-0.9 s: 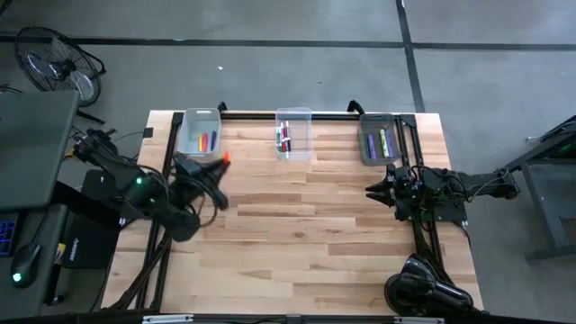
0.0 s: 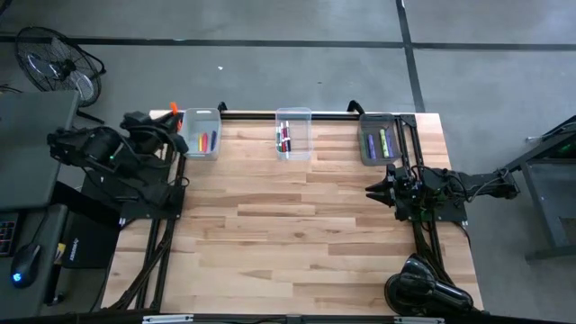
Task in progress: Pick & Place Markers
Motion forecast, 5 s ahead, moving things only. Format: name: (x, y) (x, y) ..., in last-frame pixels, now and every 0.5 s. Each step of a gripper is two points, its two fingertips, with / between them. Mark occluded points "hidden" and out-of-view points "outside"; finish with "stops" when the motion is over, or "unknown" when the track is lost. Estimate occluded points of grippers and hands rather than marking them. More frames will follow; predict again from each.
orange marker: (176, 115) (192, 113) (208, 110) (224, 108) (214, 113) hidden (204, 137) (203, 142) stops
robot's left gripper: (177, 110)/(179, 111) (204, 134)/(206, 135) (232, 132)/(234, 133) (225, 104)/(227, 104) (215, 113)/(217, 113) (208, 122)/(210, 122) (202, 130)/(204, 131) (200, 136)/(202, 136) (202, 140)/(204, 140) (200, 141)/(207, 142) (206, 123)/(213, 125)

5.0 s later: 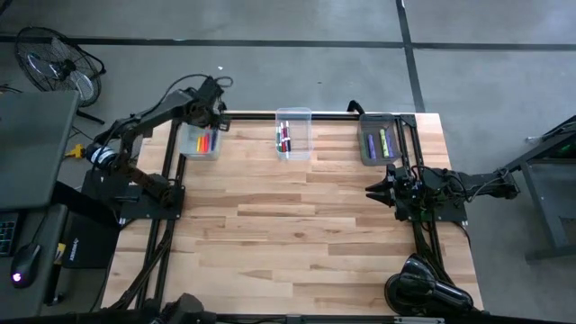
robot's left gripper: (206, 123)/(213, 125) (234, 106)/(240, 109) (270, 118)/(274, 124) (279, 131)/(281, 138) (256, 138)/(257, 145) (234, 148)/(235, 155) (219, 159)/(218, 166) (221, 171)/(220, 178) (228, 182)/(228, 189) stops

